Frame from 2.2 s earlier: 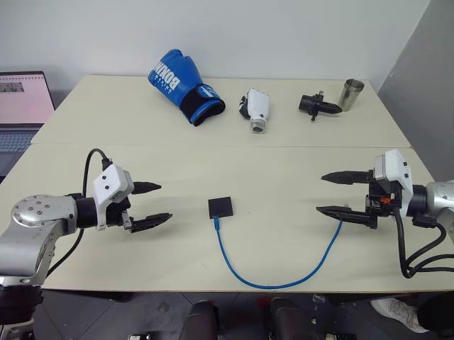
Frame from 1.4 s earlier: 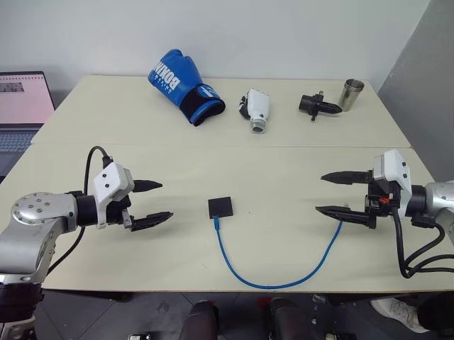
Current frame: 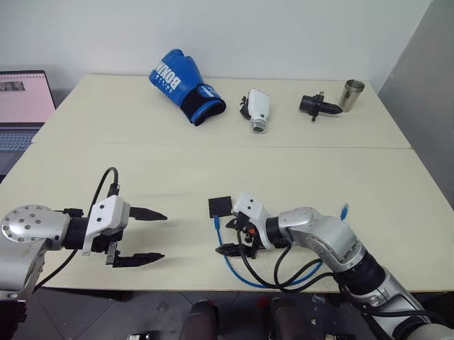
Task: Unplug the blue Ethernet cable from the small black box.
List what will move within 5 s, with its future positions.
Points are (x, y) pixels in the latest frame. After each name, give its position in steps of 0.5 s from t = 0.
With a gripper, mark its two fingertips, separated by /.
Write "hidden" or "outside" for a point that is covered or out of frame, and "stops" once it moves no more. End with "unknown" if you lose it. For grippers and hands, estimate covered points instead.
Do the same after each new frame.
small black box: (221, 208) (216, 206) (209, 205) (207, 205) (206, 205) (203, 207) (211, 205) (225, 199) (238, 191) stops
blue Ethernet cable: (280, 259) (279, 259) (278, 258) (277, 257) (276, 257) (274, 256) (288, 254) (312, 244) (334, 230) stops
left gripper: (168, 218)/(165, 256) (169, 216)/(167, 253) (170, 211)/(168, 248) (171, 207)/(170, 243) (171, 206)/(170, 241) (172, 206)/(171, 241) (173, 205)/(173, 240) (178, 203)/(178, 237) (184, 201)/(185, 233) (185, 200)/(187, 231) (186, 196)/(190, 225)
right gripper: (225, 226)/(215, 249) (216, 227)/(208, 243) (230, 219)/(227, 223) (240, 211)/(236, 219) (216, 223)/(209, 239) (208, 233)/(203, 240) (224, 224)/(222, 228) (247, 209)/(246, 212) (259, 194)/(257, 203) (257, 191)/(253, 205) (254, 198)/(251, 205)

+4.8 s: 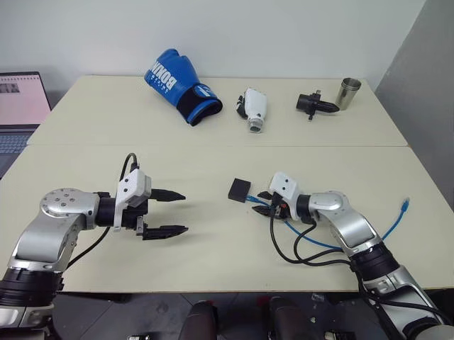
small black box: (239, 191) (236, 182) (227, 171) (214, 173) (212, 172) (214, 173) (215, 177) (215, 176) stops
blue Ethernet cable: (335, 230) (333, 222) (329, 209) (320, 203) (319, 203) (319, 205) (319, 208) (319, 208) (318, 208) (314, 212) (313, 212)
left gripper: (187, 198)/(189, 228) (188, 190)/(194, 212) (197, 178)/(204, 189) (208, 172)/(215, 176) (207, 172)/(214, 175) (209, 172)/(216, 176) (211, 174)/(216, 181) (211, 172)/(216, 180) stops
right gripper: (257, 195)/(252, 208) (253, 188)/(252, 193) (247, 172)/(248, 178) (235, 172)/(237, 178) (234, 172)/(235, 178) (231, 171)/(233, 194) (239, 177)/(234, 199) (235, 176)/(227, 191) (233, 177)/(225, 191) (233, 181)/(228, 186) (231, 179)/(227, 186)

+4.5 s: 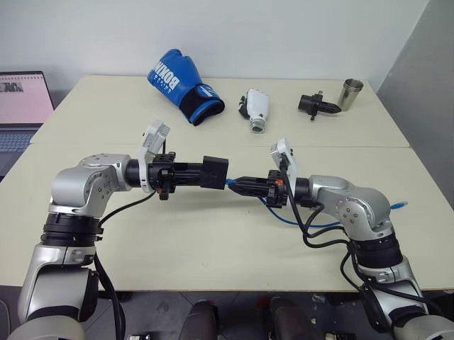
small black box: (214, 173) (215, 173) (217, 173) (217, 173) (217, 173) (215, 171) (211, 169) (208, 166) (194, 156) (170, 151) (162, 160)
blue Ethernet cable: (314, 212) (313, 212) (313, 213) (313, 213) (313, 213) (318, 211) (330, 208) (342, 204) (347, 203) stops
left gripper: (210, 170)/(216, 177) (211, 170)/(217, 177) (212, 170)/(218, 177) (213, 170)/(219, 177) (213, 170)/(218, 177) (211, 168)/(217, 175) (208, 166)/(214, 173) (205, 164)/(212, 170) (192, 154)/(199, 160) (169, 150)/(175, 154) (158, 162)/(171, 167)
right gripper: (233, 181)/(228, 186) (231, 179)/(227, 186) (230, 178)/(227, 186) (230, 178)/(226, 186) (231, 178)/(227, 185) (242, 174)/(238, 178) (266, 161)/(262, 165) (289, 149)/(286, 152) (283, 145)/(274, 158) (255, 156)/(244, 183) (253, 163)/(243, 190)

